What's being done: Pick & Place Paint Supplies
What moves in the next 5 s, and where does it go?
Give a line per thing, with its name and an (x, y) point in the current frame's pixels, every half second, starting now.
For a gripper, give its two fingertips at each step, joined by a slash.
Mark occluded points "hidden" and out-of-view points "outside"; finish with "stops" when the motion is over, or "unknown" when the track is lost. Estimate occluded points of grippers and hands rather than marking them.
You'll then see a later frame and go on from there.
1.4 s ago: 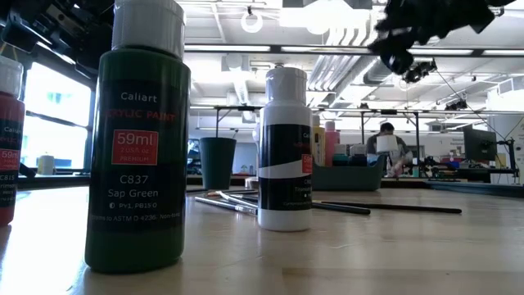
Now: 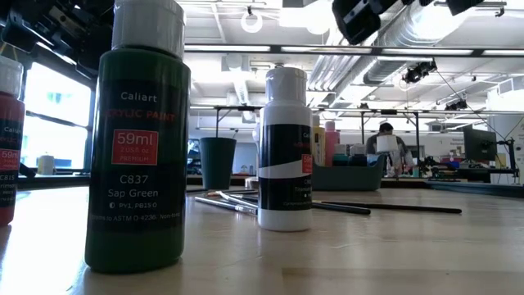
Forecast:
robot's left gripper: (154, 60)/(153, 59) (152, 46)/(151, 44) (155, 54)/(154, 52) (153, 23)/(153, 23) (149, 3)/(149, 2) (140, 30)/(140, 29) (145, 18)/(144, 17) (142, 25)/(142, 24) stops
robot's right gripper: outside outside outside outside outside outside outside outside outside outside outside/(275, 24)

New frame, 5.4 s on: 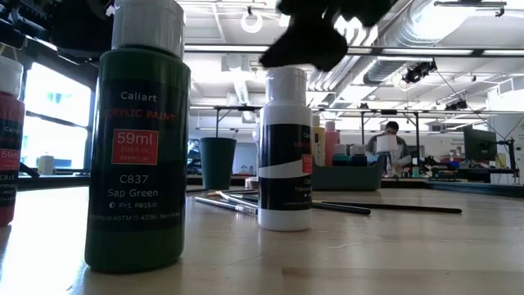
white paint bottle: (285, 149) (285, 149) (285, 149) (285, 149) (285, 149) (286, 148) (291, 136) (310, 77) (334, 20) (351, 28) (361, 74)
robot's left gripper: (142, 23)/(141, 23) (140, 27)/(139, 27) (140, 29)/(139, 28) (139, 33)/(138, 32) stops
robot's right gripper: (283, 24)/(265, 70) (287, 54)/(266, 93) (284, 60)/(263, 97) (277, 71)/(257, 108) (274, 78)/(259, 105) (270, 84)/(261, 99) (272, 80)/(264, 96) (299, 27)/(294, 42) outside (345, 11)/(349, 17) (350, 57)/(355, 59)

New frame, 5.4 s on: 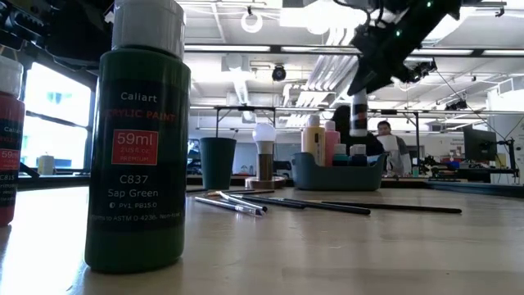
white paint bottle: (359, 109) (361, 129) (369, 132) (370, 134) (371, 138) (365, 155) (367, 164) stops
robot's left gripper: (138, 35)/(137, 34) (137, 35)/(136, 34) (134, 44)/(133, 43) (134, 45)/(133, 45) (136, 49)/(135, 49) stops
robot's right gripper: (349, 96)/(354, 98) (353, 114)/(358, 116) (360, 117)/(366, 118) (362, 119)/(368, 120) (362, 121)/(368, 122) (354, 141)/(360, 142) (356, 147)/(364, 147) (365, 136)/(371, 137) (363, 79)/(367, 83) (347, 33)/(346, 44) (307, 42)/(307, 44)

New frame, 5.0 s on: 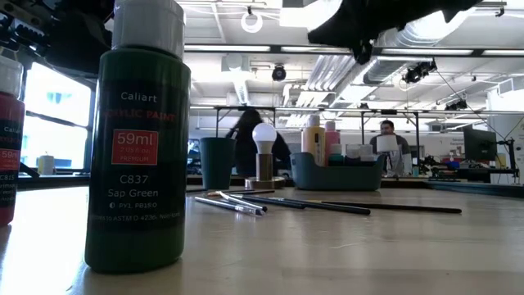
robot's left gripper: (136, 49)/(135, 48) (136, 50)/(135, 49) (135, 52)/(134, 52) (134, 54)/(133, 53) (129, 64)/(128, 63) (131, 70)/(130, 70) (129, 73)/(129, 73) stops
robot's right gripper: (307, 42)/(307, 44) (284, 74)/(284, 74) (284, 78)/(284, 78) (302, 103)/(302, 103) (352, 153)/(352, 153) (361, 162)/(361, 162) (353, 155)/(353, 155) (351, 151)/(351, 151) (350, 154)/(350, 154) (358, 154)/(358, 154) (354, 150)/(354, 150)

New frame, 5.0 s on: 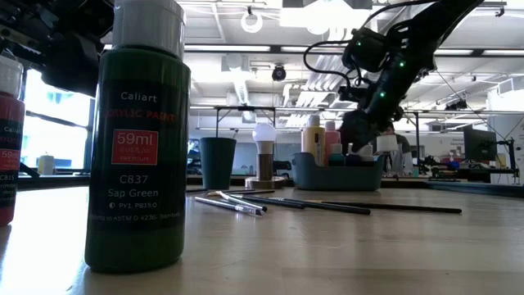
robot's left gripper: (128, 75)/(127, 75) (127, 77)/(126, 77) (127, 77)/(126, 77) (125, 78)/(125, 78) (126, 78)/(125, 78) (126, 76)/(126, 76) (126, 77)/(125, 76) (127, 75)/(127, 74) (122, 57)/(121, 57) (85, 42)/(83, 42) (108, 67)/(91, 60)
robot's right gripper: (354, 150)/(354, 150) (352, 151)/(352, 151) (364, 129)/(364, 129) (383, 133)/(383, 133) (340, 98)/(340, 98) (326, 83)/(326, 83) (325, 103)/(325, 103) (325, 108)/(325, 108) stops

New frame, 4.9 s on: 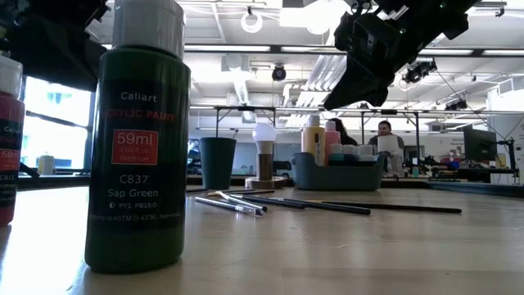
robot's left gripper: (99, 63)/(91, 60) (137, 56)/(91, 31) (144, 75)/(94, 51) (151, 86)/(98, 60) (154, 93)/(102, 67) (161, 93)/(111, 67) (163, 93)/(126, 74) (159, 92)/(129, 76) (157, 91)/(127, 74) (157, 91)/(127, 74) (147, 87)/(125, 74)

